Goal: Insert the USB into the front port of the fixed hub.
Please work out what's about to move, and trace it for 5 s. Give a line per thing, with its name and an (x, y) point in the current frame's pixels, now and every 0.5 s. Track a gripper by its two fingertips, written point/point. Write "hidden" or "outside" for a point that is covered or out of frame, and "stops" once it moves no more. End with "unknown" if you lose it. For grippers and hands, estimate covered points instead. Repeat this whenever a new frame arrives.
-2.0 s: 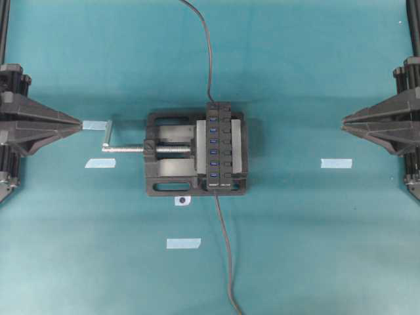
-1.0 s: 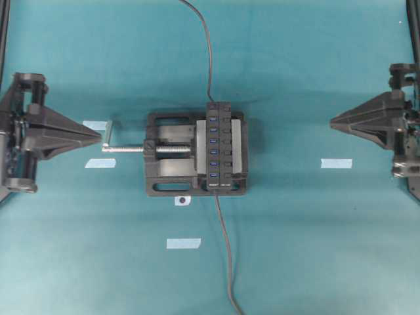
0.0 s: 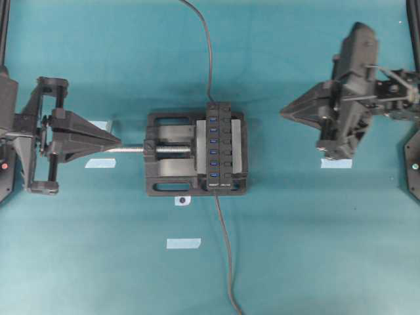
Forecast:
right gripper: (280, 112)/(280, 115) (259, 108)/(259, 111) (243, 107)/(243, 110) (232, 105)/(232, 108) (223, 101)/(222, 109) (218, 95)/(214, 112) (212, 88)/(207, 116) (211, 88)/(205, 117) (211, 91)/(205, 115) (210, 105)/(208, 110) (209, 106)/(208, 111)

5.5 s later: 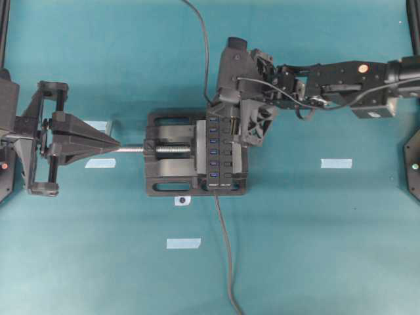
black USB plug with cable: (211, 106) (211, 109) (213, 113) (211, 127) (211, 135) (212, 146) (213, 158) (212, 167) stops
right gripper: (209, 106)/(207, 112) (208, 110)/(207, 115) (211, 113)/(209, 119) (209, 128)/(207, 133) (209, 136)/(207, 141) (210, 146)/(209, 151) (210, 158)/(209, 164) (210, 167)/(209, 173) stops

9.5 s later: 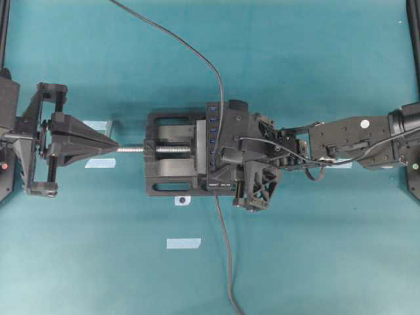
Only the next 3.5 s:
right gripper: (209, 173)/(209, 178) (210, 173)/(209, 179) (210, 173)/(209, 179) (210, 171)/(210, 180) (213, 164)/(211, 189) (217, 160)/(215, 193) stops

